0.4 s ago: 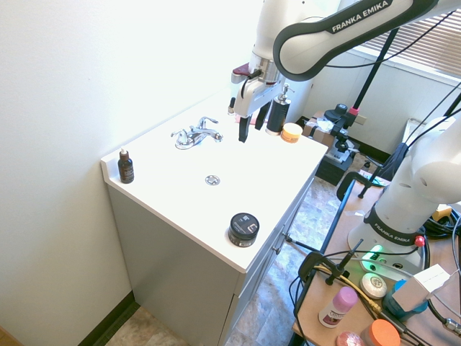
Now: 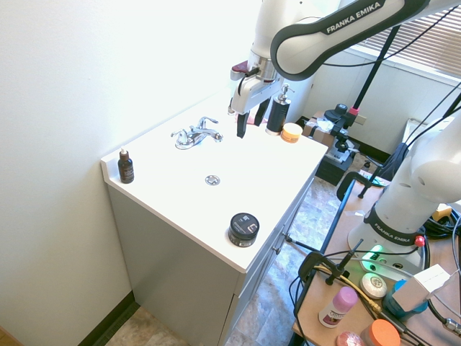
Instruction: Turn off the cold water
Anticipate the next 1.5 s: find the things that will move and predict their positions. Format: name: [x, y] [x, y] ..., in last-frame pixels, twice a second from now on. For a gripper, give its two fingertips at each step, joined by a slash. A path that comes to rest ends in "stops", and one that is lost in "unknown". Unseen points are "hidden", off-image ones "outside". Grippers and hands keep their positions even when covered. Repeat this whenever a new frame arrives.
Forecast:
white robot gripper with black fingers: [241, 138]/[257, 125] [228, 123]/[247, 112] [215, 125]/[233, 114] [218, 127]/[237, 116]

